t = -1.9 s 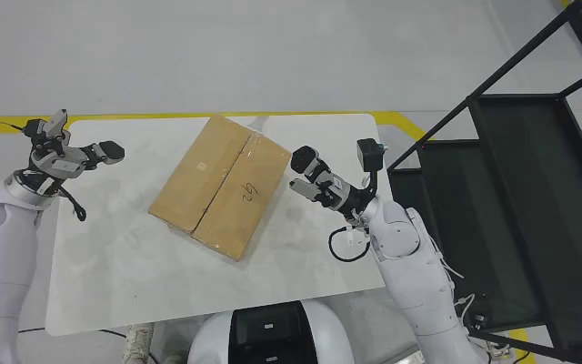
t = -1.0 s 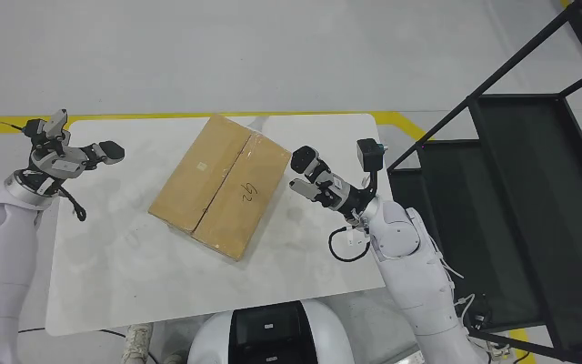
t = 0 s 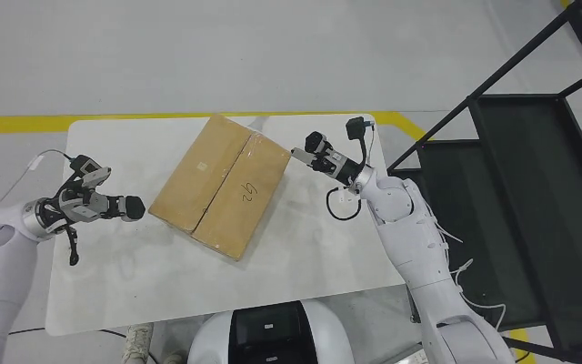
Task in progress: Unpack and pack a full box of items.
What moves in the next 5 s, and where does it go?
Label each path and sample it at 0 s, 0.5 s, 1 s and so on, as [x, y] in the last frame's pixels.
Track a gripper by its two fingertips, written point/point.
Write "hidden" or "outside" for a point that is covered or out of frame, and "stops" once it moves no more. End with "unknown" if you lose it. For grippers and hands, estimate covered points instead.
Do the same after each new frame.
brown cardboard box: [220, 187] [220, 187] [220, 187] [220, 187] [220, 187] [219, 189] [218, 194] [215, 202] [215, 208] [214, 213] [210, 216]
robot's left gripper: [147, 205]/[105, 169] [156, 202]/[121, 171] [156, 203]/[122, 172] [156, 203]/[122, 172] [156, 203]/[122, 172] [156, 203]/[122, 172] [156, 203]/[122, 172] [156, 203]/[122, 172] [157, 201]/[123, 170] [151, 199]/[112, 170] [126, 197]/[82, 168]
robot's right gripper: [292, 153]/[308, 139] [291, 146]/[308, 139] [283, 153]/[299, 143] [282, 153]/[298, 144] [269, 149]/[287, 141] [265, 161]/[285, 148] [263, 178]/[285, 159] [260, 201]/[282, 174] [263, 218]/[283, 186] [265, 232]/[283, 198] [272, 233]/[286, 200]

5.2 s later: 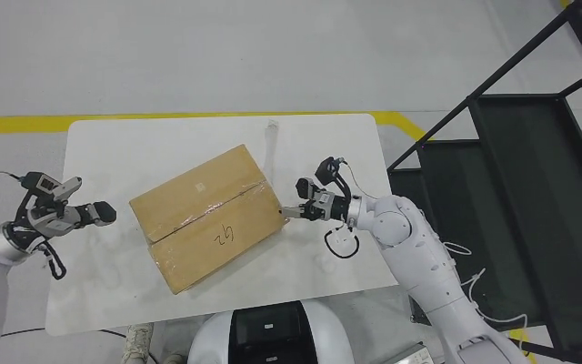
brown cardboard box: [208, 217] [211, 217] [222, 216] [242, 212] [254, 208] [259, 206] [259, 205] [246, 201] [242, 200] [235, 200] [229, 200]
robot's left gripper: [117, 207]/[75, 179] [132, 221]/[113, 193] [161, 215]/[142, 187] [178, 199]/[167, 171] [193, 185]/[184, 155] [197, 173]/[187, 141] [169, 178]/[154, 148] [166, 180]/[152, 151] [162, 180]/[147, 149] stops
robot's right gripper: [280, 214]/[297, 186] [292, 201]/[307, 173] [294, 201]/[308, 173] [301, 197]/[317, 172] [308, 195]/[326, 172] [313, 199]/[333, 177] [309, 232]/[331, 212] [295, 223]/[314, 201] [292, 220]/[309, 197] [294, 224]/[298, 196] [306, 210]/[299, 191]

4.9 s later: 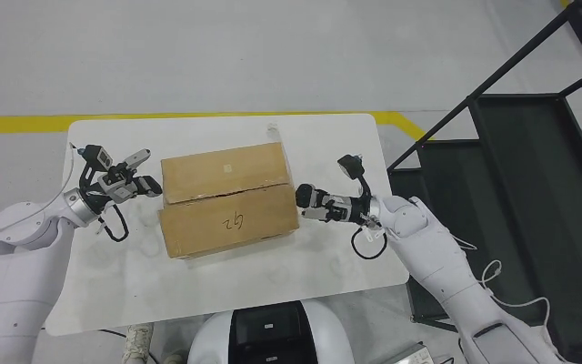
robot's left gripper: [162, 182]/[146, 151] [162, 181]/[145, 150] [160, 181]/[144, 150] [159, 182]/[141, 150] [159, 182]/[140, 151] [162, 183]/[145, 153] [160, 183]/[141, 154] [161, 184]/[141, 154] [157, 188]/[124, 161] [173, 204]/[151, 173] [175, 188]/[151, 158]
robot's right gripper: [305, 215]/[296, 194] [305, 192]/[300, 179] [295, 200]/[290, 185] [294, 209]/[281, 191] [294, 254]/[280, 223] [296, 291]/[280, 255] [287, 294]/[279, 267] [277, 279]/[281, 257] [290, 263]/[277, 234] [298, 239]/[278, 216] [304, 235]/[282, 212]

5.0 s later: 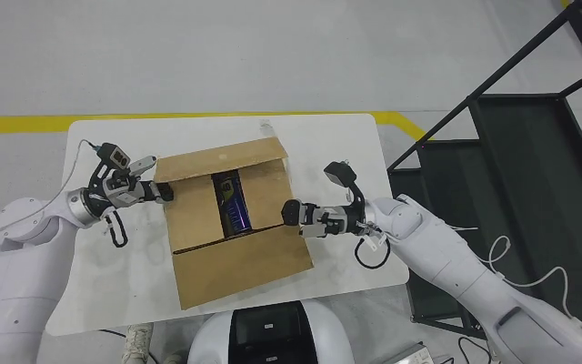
robot's left gripper: [175, 188]/[151, 158] [185, 157]/[150, 118] [190, 130]/[163, 86] [188, 132]/[180, 90] [176, 142]/[173, 100] [153, 141]/[129, 102] [151, 166]/[126, 130] [151, 166]/[128, 131] [143, 168]/[122, 132] [119, 154]/[79, 121] [113, 156]/[64, 125]
robot's right gripper: [304, 235]/[282, 212] [307, 227]/[286, 206] [308, 219]/[290, 200] [306, 215]/[291, 199] [297, 207]/[289, 193] [243, 200]/[261, 193] [227, 204]/[249, 202] [218, 217]/[240, 215] [195, 234]/[223, 231] [151, 269]/[180, 243] [113, 278]/[154, 249]

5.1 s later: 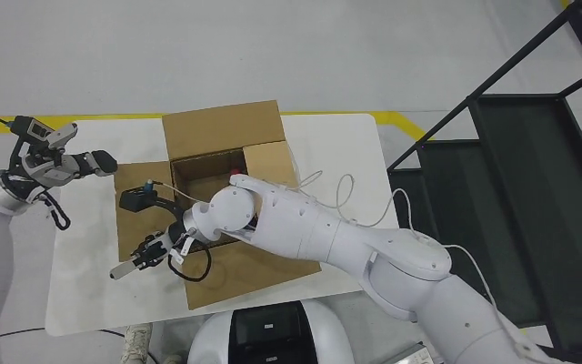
robot's left gripper: [117, 157]/[70, 125] [127, 161]/[85, 128] [122, 165]/[72, 143] [131, 178]/[107, 157] [127, 176]/[122, 153] [136, 180]/[145, 156] [153, 185]/[164, 164] [144, 169]/[135, 155] [196, 162]/[199, 153] [224, 170]/[239, 159] [226, 172]/[242, 160]
robot's right gripper: [111, 278]/[152, 249] [108, 279]/[148, 248] [160, 223]/[190, 209] [248, 205]/[255, 199] [276, 195]/[274, 195] stops

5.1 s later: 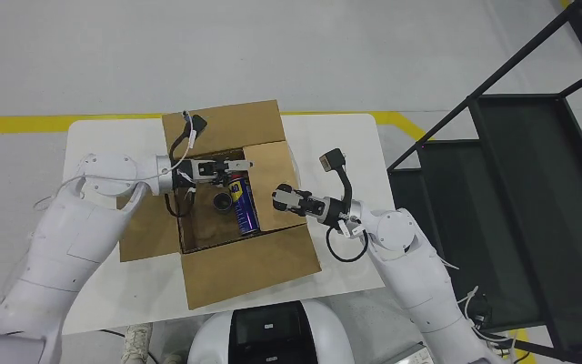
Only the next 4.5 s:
robot's left gripper: [232, 175]/[250, 164] [251, 179]/[270, 165] [265, 173]/[277, 161] [288, 179]/[291, 164] [282, 175]/[279, 162] [226, 152]/[211, 146] [192, 161]/[168, 154] [165, 165]/[128, 160] [155, 173]/[115, 165] [155, 173]/[115, 165]
robot's right gripper: [276, 195]/[274, 195] [273, 205]/[274, 201] [264, 227]/[264, 216] [249, 257]/[264, 235] [291, 201]/[312, 204] [301, 186]/[326, 199] [293, 188]/[322, 203] [272, 186]/[304, 187] [224, 207]/[268, 195] [220, 214]/[265, 196]

